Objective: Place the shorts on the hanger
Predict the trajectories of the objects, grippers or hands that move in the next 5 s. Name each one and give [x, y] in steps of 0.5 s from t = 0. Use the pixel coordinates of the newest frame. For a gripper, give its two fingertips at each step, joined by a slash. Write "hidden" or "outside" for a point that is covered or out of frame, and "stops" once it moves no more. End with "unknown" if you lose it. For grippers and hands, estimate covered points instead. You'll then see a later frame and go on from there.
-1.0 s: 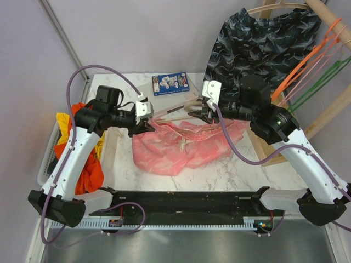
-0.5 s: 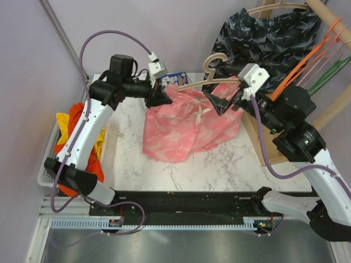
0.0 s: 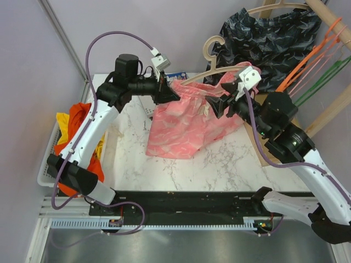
pink patterned shorts: [196, 115] [200, 112] [204, 111] [216, 104] [235, 91] [251, 79] [257, 73] [259, 69] stops
beige hanger: [214, 68] [218, 65] [221, 64] [226, 57] [251, 40] [275, 26] [286, 20] [289, 17] [289, 18] stops
orange hanger: [306, 61] [306, 61] [306, 61] [306, 61] [306, 61] [305, 58] [302, 54] [301, 53] [302, 53] [303, 54] [305, 58]
robot's left gripper: [180, 97]/[180, 98] [183, 99]/[184, 99] [187, 99]/[187, 100] [189, 95]/[192, 99] [183, 87]/[192, 100] [178, 91]/[187, 106] [178, 95]/[187, 110] [178, 97]/[186, 112] [176, 99]/[185, 114] [175, 100]/[184, 114] [172, 105]/[181, 120]
robot's right gripper: [206, 95]/[220, 84] [190, 82]/[204, 84] [190, 77]/[200, 83] [194, 73]/[194, 73] [219, 54]/[219, 56] [250, 24]/[249, 26] [258, 13]/[258, 15] [262, 11]/[262, 14] [263, 13]/[262, 15] [263, 6]/[258, 26] [270, 5]/[264, 28]

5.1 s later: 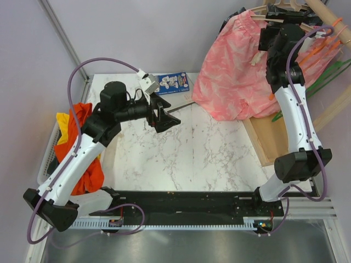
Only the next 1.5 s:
robot's left gripper: [172, 106]/[180, 120] [145, 100]/[157, 108] [123, 115]/[139, 119] [110, 128]/[129, 133]
robot's right gripper: [269, 5]/[264, 28] [223, 35]/[228, 51] [210, 106]/[226, 100] [223, 142]/[238, 127]

